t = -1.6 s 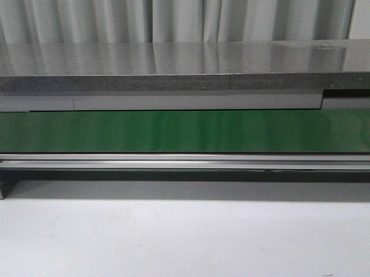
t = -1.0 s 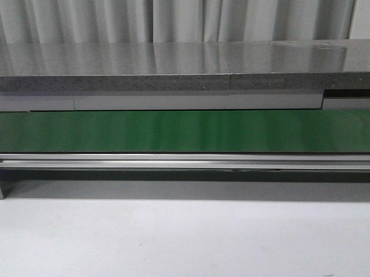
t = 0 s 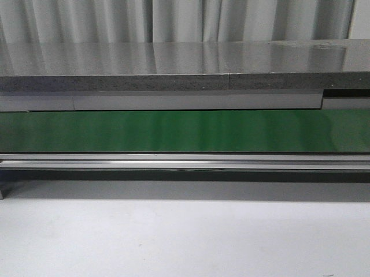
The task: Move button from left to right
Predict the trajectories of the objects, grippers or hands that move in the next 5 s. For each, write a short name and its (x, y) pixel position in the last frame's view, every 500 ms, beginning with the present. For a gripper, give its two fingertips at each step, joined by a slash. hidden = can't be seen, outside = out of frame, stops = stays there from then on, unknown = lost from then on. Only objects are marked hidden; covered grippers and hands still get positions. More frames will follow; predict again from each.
black push button with yellow cap: hidden hidden hidden (11, 119) (26, 123) (49, 123) (72, 123) (95, 123) (120, 123) (145, 123) (168, 123)

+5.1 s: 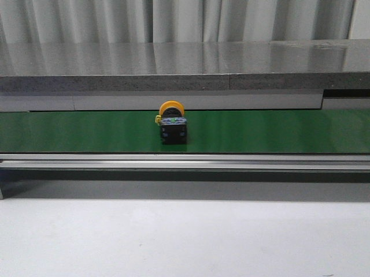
black push button with yellow cap: (172, 123) (196, 122) (222, 122) (248, 123) (273, 123) (298, 118) (363, 40) hidden hidden hidden hidden
robot's right gripper: outside outside (299, 81)/(347, 82) (255, 108)/(295, 106) (256, 125)/(294, 121) (285, 132)/(309, 128) outside outside outside outside outside

